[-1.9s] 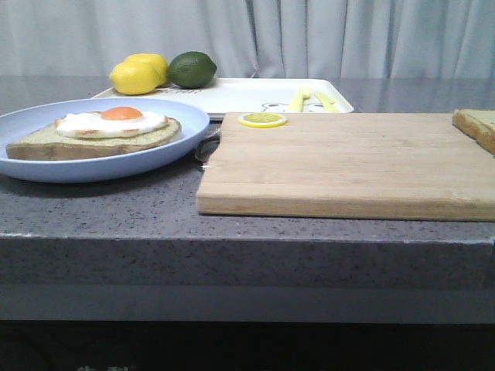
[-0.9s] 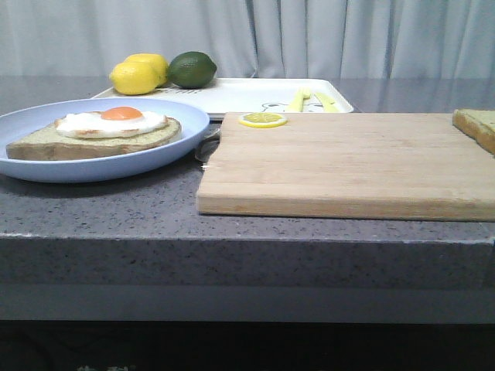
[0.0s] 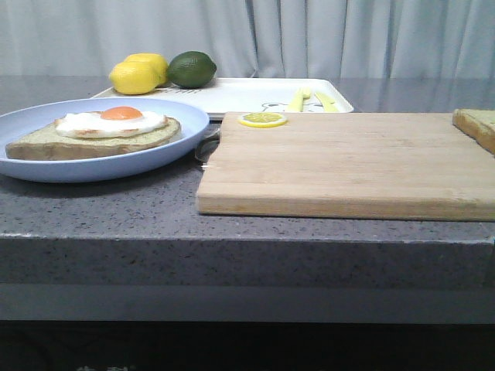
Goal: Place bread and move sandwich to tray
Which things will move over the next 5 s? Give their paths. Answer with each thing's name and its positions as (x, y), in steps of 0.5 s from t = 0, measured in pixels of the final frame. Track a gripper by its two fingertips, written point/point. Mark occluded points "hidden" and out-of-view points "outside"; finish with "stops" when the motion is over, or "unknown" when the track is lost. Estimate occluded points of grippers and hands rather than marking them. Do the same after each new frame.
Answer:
bread slice: (481, 128) (481, 128) (481, 128) (481, 128) (481, 128) (481, 128) (481, 128) (481, 128) (481, 128) (482, 117) (474, 112)

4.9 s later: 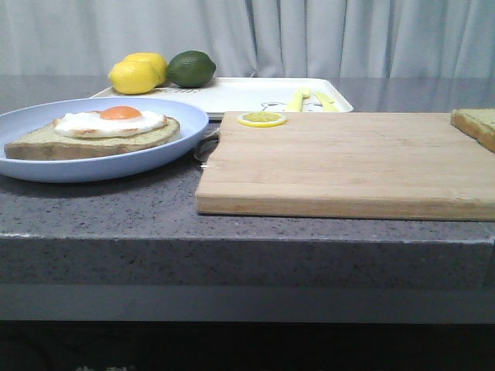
bread slice: (480, 127) (435, 27) (100, 10) (91, 90) (88, 109) (87, 112) (87, 112) (87, 112) (87, 112) (86, 112) (82, 112)
robot's left gripper: outside outside outside outside outside outside outside outside outside outside outside/(22, 139)
robot's right gripper: outside outside outside (148, 57)/(153, 68) (144, 66)/(160, 93) (237, 51)/(261, 81) outside outside outside stops

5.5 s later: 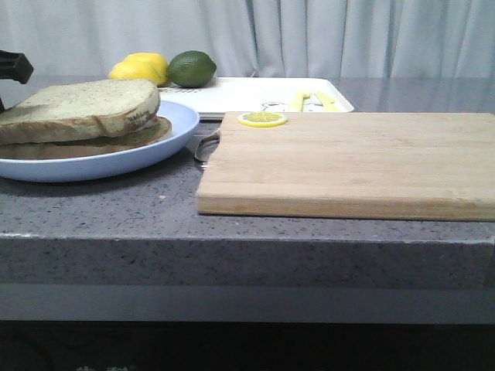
bread slice: (77, 111) (79, 101) (106, 22) (176, 22) (208, 60) (212, 70) (214, 72) stops
light blue plate: (86, 140) (87, 131) (111, 49) (179, 41) (209, 76) (214, 88) (216, 91) stops
bread slice: (85, 139) (85, 131) (111, 47) (181, 43) (210, 81) (215, 87) stops
robot's left gripper: outside/(3, 144) outside (17, 16)/(20, 15) (122, 18)/(124, 17) (160, 65)/(162, 64) (162, 79)/(169, 75) (157, 26)/(170, 17) outside outside outside outside

